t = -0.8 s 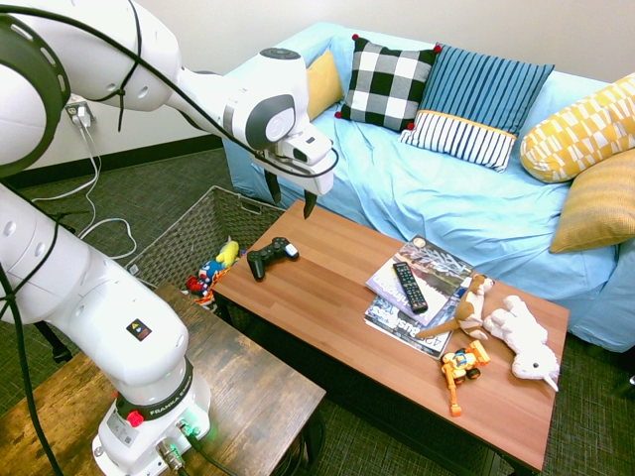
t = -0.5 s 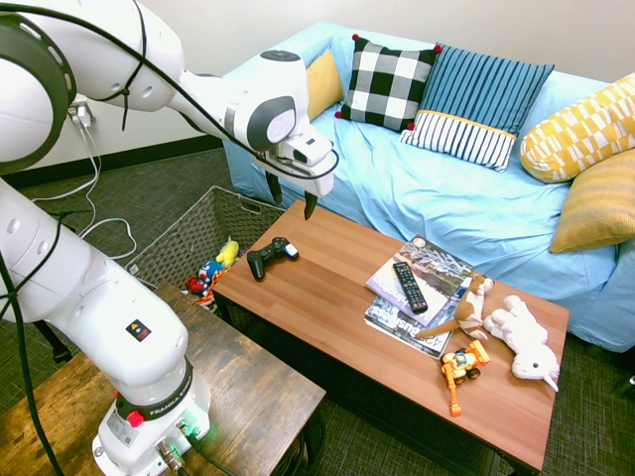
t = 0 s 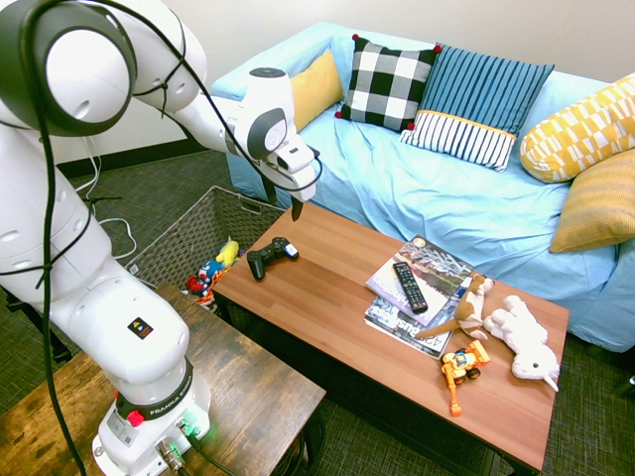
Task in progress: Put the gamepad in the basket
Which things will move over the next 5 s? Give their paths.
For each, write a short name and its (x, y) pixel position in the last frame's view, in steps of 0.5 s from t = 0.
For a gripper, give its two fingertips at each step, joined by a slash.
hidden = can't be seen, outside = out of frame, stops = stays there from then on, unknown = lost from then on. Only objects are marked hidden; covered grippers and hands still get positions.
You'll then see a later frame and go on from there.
black gamepad: (272, 256) (272, 256) (272, 256) (272, 256) (272, 256) (273, 257) (276, 258) (257, 222) (230, 224) (208, 230) (206, 236)
gripper: (295, 219)/(275, 204) (281, 223)/(263, 209) (278, 240)/(262, 227) (280, 255)/(264, 242) (280, 262)/(265, 249) (282, 262)/(269, 251) (280, 258)/(271, 249) (269, 225)/(258, 217) (227, 214)/(216, 208) (213, 233)/(202, 227) (214, 233)/(202, 226)

